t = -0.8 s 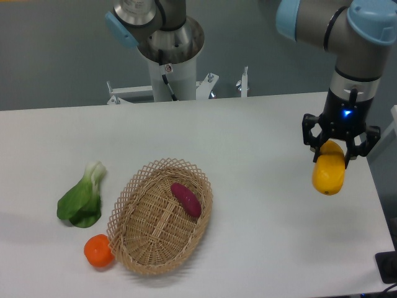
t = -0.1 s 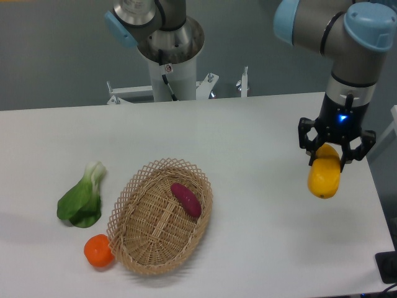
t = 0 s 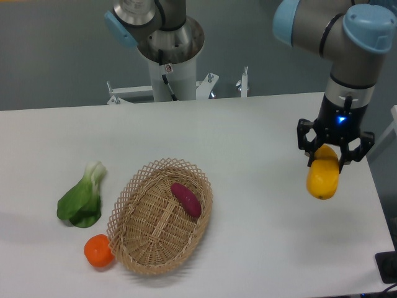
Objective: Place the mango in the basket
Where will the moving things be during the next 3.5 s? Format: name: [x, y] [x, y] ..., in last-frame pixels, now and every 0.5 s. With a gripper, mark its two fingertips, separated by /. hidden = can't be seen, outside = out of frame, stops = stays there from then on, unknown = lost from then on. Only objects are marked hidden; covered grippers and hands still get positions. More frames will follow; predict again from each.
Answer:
yellow mango: [323, 173] [285, 206] [209, 222] [192, 223] [175, 224] [158, 225] stops
gripper: [334, 170]/[315, 166] [298, 201]/[278, 197] [218, 216]/[200, 212] [181, 215]/[165, 210] [170, 218]/[156, 213] [174, 223]/[149, 214] [179, 228]/[147, 216] [180, 227]/[147, 214]

